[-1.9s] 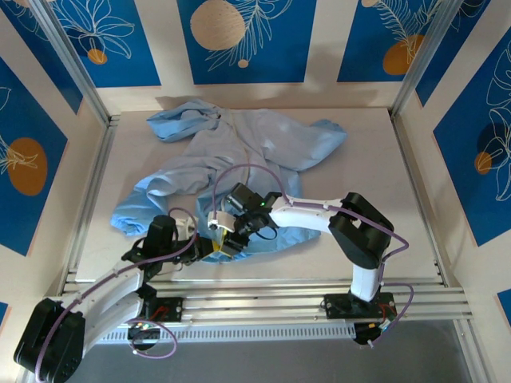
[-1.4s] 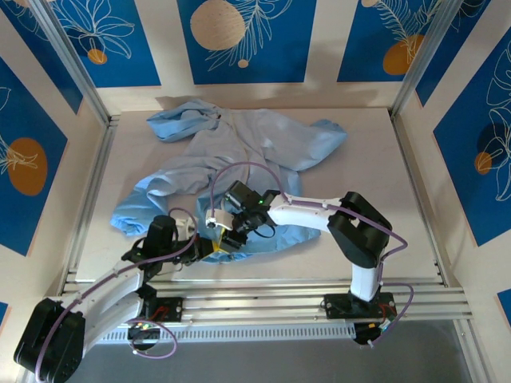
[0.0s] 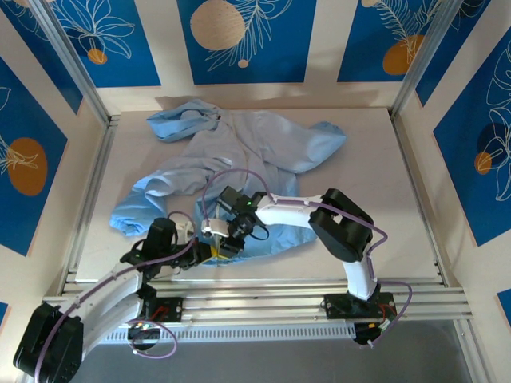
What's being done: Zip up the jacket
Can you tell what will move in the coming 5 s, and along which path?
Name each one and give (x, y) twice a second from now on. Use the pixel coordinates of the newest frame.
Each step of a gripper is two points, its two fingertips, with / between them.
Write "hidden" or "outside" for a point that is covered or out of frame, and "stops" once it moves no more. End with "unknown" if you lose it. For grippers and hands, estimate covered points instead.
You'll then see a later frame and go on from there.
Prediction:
robot's left gripper: (215, 253)/(215, 253) (211, 254)/(214, 252) (199, 251)/(205, 246) (199, 255)/(206, 248) (207, 248)/(209, 246) (206, 246)/(206, 246) (203, 250)/(203, 250) (203, 249)/(204, 249) (202, 250)/(202, 250) (201, 250)/(201, 250) (199, 253)/(199, 253)
robot's right gripper: (221, 255)/(221, 250) (218, 255)/(218, 254) (217, 256)/(217, 255) (214, 251)/(214, 251) (215, 248)/(215, 248) (214, 245)/(214, 244) (213, 237)/(214, 236) (214, 228)/(215, 228) (217, 213)/(217, 213) (222, 194)/(222, 194) (227, 184)/(227, 183)

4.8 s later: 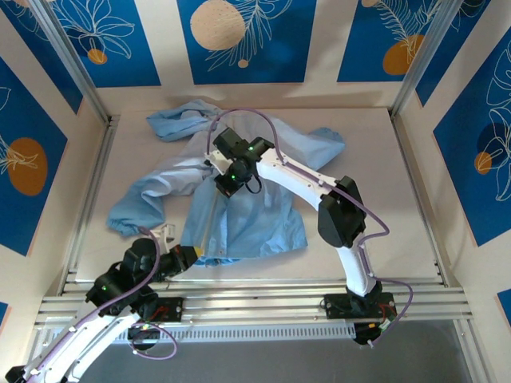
light blue zip jacket: (226, 185) (227, 187) (228, 189) (229, 191) (242, 191) (254, 192) (254, 191) (259, 184) (260, 186) (259, 187) (254, 188)
robot's left gripper: (200, 252)/(200, 252) (197, 256)/(197, 255) (195, 256)/(195, 256) (194, 256)/(195, 256) (201, 253)/(201, 253) (204, 251)/(204, 251) (198, 257)/(198, 257) (191, 260)/(196, 259) (200, 234)/(217, 233) (200, 236)/(219, 238) (211, 239)/(212, 239)
robot's right gripper: (224, 189)/(224, 189) (231, 174)/(232, 174) (236, 162)/(237, 161) (253, 151)/(253, 151) (272, 146)/(272, 146) (277, 128)/(277, 128) (273, 127)/(274, 127) (280, 121)/(281, 121) (276, 134)/(277, 134) stops

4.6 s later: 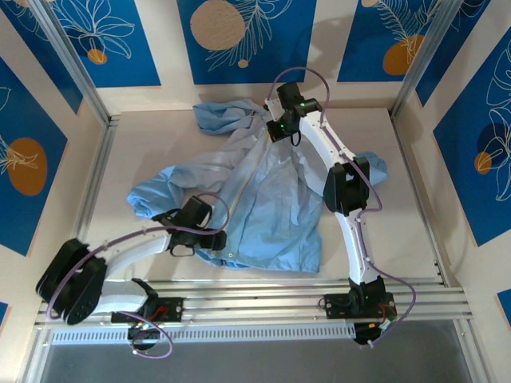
light blue zip jacket: (259, 187) (253, 188) (248, 189) (248, 192) (251, 196) (255, 199) (259, 201) (263, 195) (268, 187) (269, 180) (266, 181)
robot's left gripper: (202, 239)/(222, 242) (208, 237)/(208, 237) (195, 235)/(196, 235) (193, 233)/(193, 233) (196, 235)/(196, 235) (196, 238)/(196, 238) (191, 245)/(192, 245) (195, 242)/(196, 242) (193, 222)/(193, 221) (188, 197)/(192, 195) (162, 174)/(178, 170)
robot's right gripper: (272, 134)/(272, 134) (273, 133)/(273, 133) (270, 131)/(271, 131) (276, 126)/(277, 126) (285, 122)/(286, 122) (284, 122)/(284, 122) (295, 119)/(295, 119) (300, 113)/(300, 112) (310, 102)/(311, 102) (310, 94)/(316, 94) (298, 104)/(312, 103)

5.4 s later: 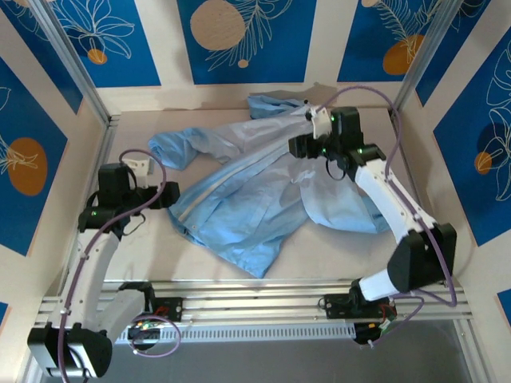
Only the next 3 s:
robot's left gripper: (151, 188)/(175, 187) (152, 200)/(179, 202) (142, 195)/(170, 193) (146, 187)/(174, 187) (149, 181)/(176, 181) (154, 181)/(180, 183) (154, 181)/(181, 183)
robot's right gripper: (291, 142)/(307, 137) (316, 177)/(344, 175) (334, 185)/(361, 189) (331, 181)/(358, 184) (327, 174)/(353, 175) stops

